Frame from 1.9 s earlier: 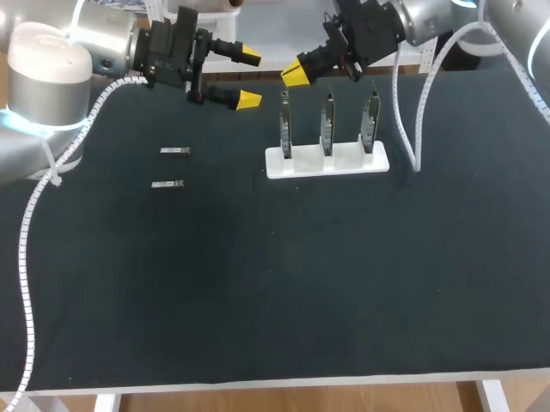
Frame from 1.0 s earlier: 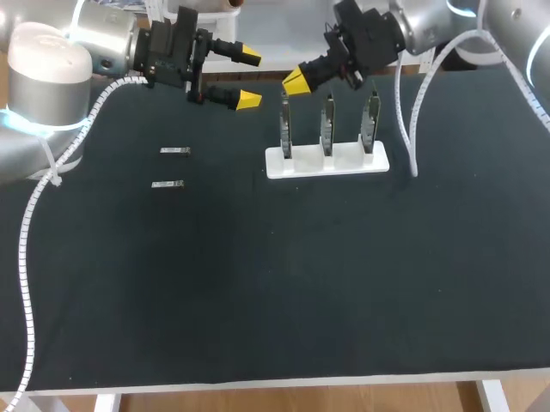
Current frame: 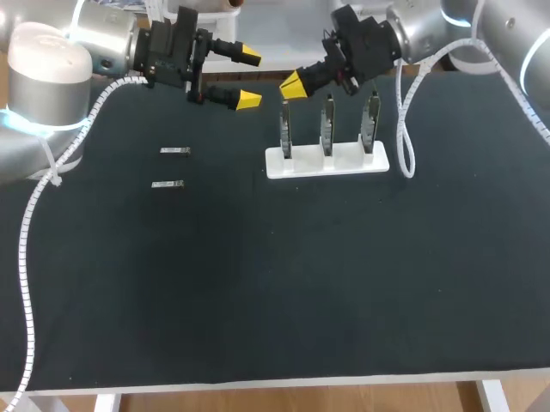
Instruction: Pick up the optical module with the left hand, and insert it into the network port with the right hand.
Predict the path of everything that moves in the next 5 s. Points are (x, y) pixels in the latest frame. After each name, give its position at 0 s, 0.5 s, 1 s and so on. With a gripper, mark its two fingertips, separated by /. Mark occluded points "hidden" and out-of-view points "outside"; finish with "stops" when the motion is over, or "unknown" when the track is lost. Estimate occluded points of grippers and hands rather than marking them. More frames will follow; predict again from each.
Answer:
robot's right gripper: (282, 92)/(282, 91) (280, 91)/(280, 90) (283, 92)/(282, 92) (282, 92)/(282, 92) (284, 81)/(284, 81) (297, 74)/(297, 74) (333, 70)/(333, 70) (356, 75)/(355, 74) (360, 86)/(350, 65) (361, 93)/(348, 58) (363, 92)/(353, 55)

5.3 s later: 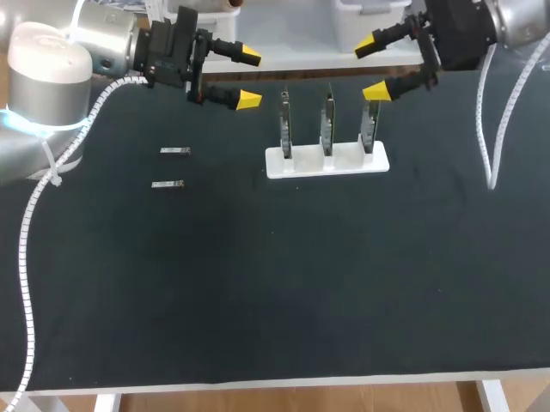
robot's left gripper: (260, 62)/(259, 98) (260, 62)/(259, 98) (260, 62)/(259, 98) (260, 62)/(259, 98) (260, 62)/(259, 98) (260, 62)/(259, 98) (259, 63)/(258, 100) (227, 81)/(226, 112) (218, 106)/(219, 137) (219, 101)/(222, 134) (220, 110)/(228, 136)

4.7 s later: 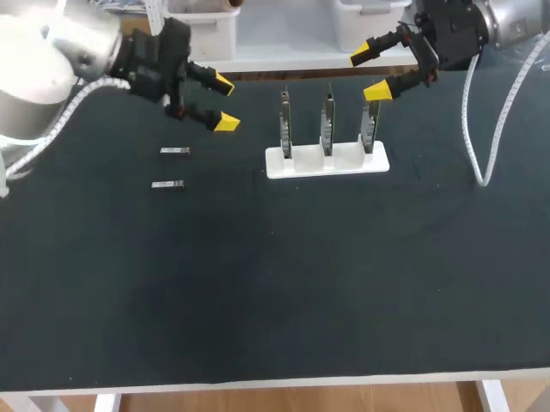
robot's left gripper: (230, 91)/(234, 123) (203, 120)/(212, 146) (174, 137)/(182, 169) (164, 141)/(169, 170) (164, 143)/(169, 172) (162, 150)/(170, 178) (157, 161)/(167, 188) (154, 155)/(164, 185) (160, 151)/(168, 179) (158, 147)/(166, 178) (153, 156)/(161, 182)

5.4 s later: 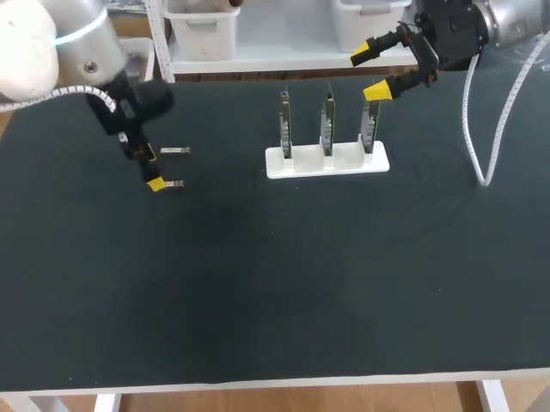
robot's left gripper: (150, 160)/(158, 186) (159, 163)/(166, 188) (158, 161)/(164, 187) (154, 165)/(159, 191) (156, 167)/(160, 193) (157, 168)/(161, 194) (158, 170)/(161, 196) (157, 163)/(160, 191) (155, 166)/(160, 196) (153, 170)/(157, 201) (154, 170)/(156, 201)

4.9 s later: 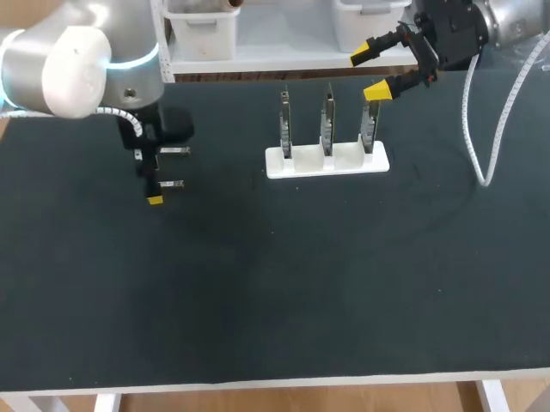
silver optical module: (168, 184) (168, 184) (168, 182) (168, 181) (178, 168) (181, 156) (178, 156) (184, 149) (205, 129) (215, 112) (220, 104)
robot's left gripper: (153, 169)/(156, 201) (156, 171)/(157, 201) (157, 172)/(158, 198) (157, 183)/(157, 187) (167, 174)/(167, 178) (172, 159)/(172, 163) (169, 161)/(168, 166) (174, 152)/(174, 157) (196, 133)/(196, 138) (209, 116)/(208, 122) (216, 105)/(215, 110)

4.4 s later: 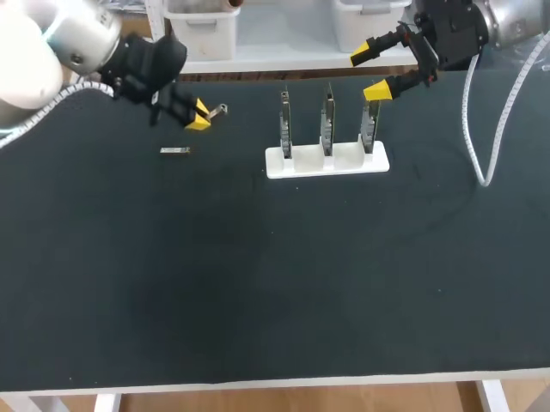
silver optical module: (214, 113) (219, 106) (227, 97) (246, 81) (276, 66) (289, 65) (298, 66) (304, 68) (308, 69) (312, 64) (321, 57)
robot's left gripper: (206, 119)/(205, 125) (216, 105)/(215, 111) (216, 104)/(215, 110) (239, 85)/(238, 91) (274, 67)/(272, 74) (282, 67)/(281, 74) (294, 68)/(294, 74) (303, 74)/(303, 81) (304, 73)/(304, 80) (305, 66)/(304, 72) (316, 63)/(316, 69)

